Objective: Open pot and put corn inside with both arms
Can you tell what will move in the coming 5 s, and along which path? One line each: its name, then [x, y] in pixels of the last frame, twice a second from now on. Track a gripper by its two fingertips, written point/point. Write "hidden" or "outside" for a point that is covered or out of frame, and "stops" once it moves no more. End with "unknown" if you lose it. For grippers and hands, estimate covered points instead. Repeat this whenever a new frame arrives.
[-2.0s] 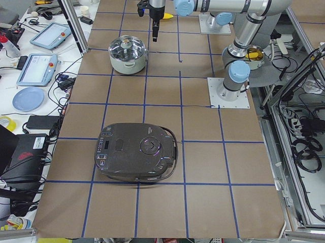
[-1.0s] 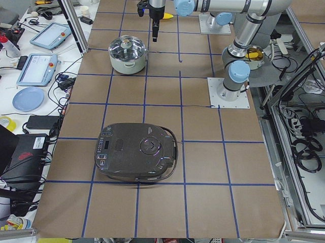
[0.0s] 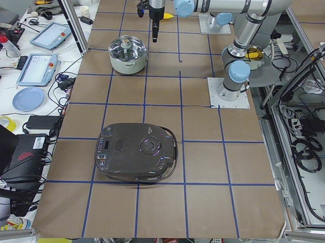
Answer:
glass pot lid: [127, 48] [127, 48] [127, 48] [127, 48] [127, 48] [127, 48] [127, 48] [123, 45] [118, 52] [123, 70] [127, 88]
robot's left gripper: [155, 43]/[155, 33] [154, 44]/[155, 34] [151, 43]/[151, 33] [138, 43]/[138, 33] [126, 44]/[126, 35] [124, 49]/[125, 39] [125, 48]/[126, 43] [124, 43]/[124, 39] [118, 50]/[118, 45] [117, 71]/[119, 66] [124, 89]/[126, 83]
robot's right gripper: outside outside outside outside outside outside [146, 2]/outside [150, 16]/[150, 10] [154, 19]/[154, 13] [158, 20]/[158, 14] [159, 20]/[158, 15]

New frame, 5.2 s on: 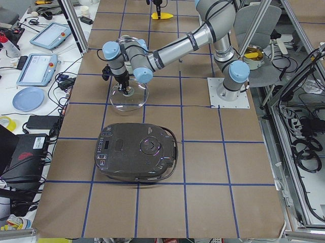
glass pot lid: [128, 95] [135, 99] [138, 102] stops
yellow corn cob: [162, 16] [159, 15] [154, 12] [145, 15] [136, 28] [128, 40] [130, 46] [132, 50] [132, 52] stops
robot's left gripper: [127, 95]/[129, 89] [134, 100]/[135, 94] [137, 101]/[139, 95] [138, 104]/[141, 96] [133, 98]/[138, 87] [138, 64]/[142, 53] [148, 43]/[148, 32] [152, 41]/[151, 31] [148, 41]/[147, 31] stops
robot's right gripper: [159, 21]/[159, 16] [158, 19]/[157, 17] [151, 15]/[151, 13] [140, 13]/[140, 11] [126, 28]/[127, 26] [124, 42]/[126, 40] [127, 49]/[128, 47] [129, 54]/[129, 51] [128, 57]/[130, 53] [127, 53]/[129, 47] [127, 34]/[128, 28]

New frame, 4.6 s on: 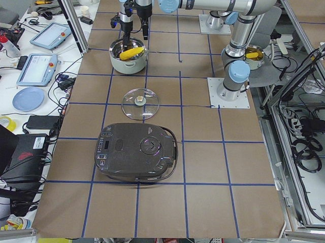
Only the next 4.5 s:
robot's right gripper: [126, 50]/[128, 44] [129, 27]/[130, 21] [142, 0]/outside outside outside outside stops

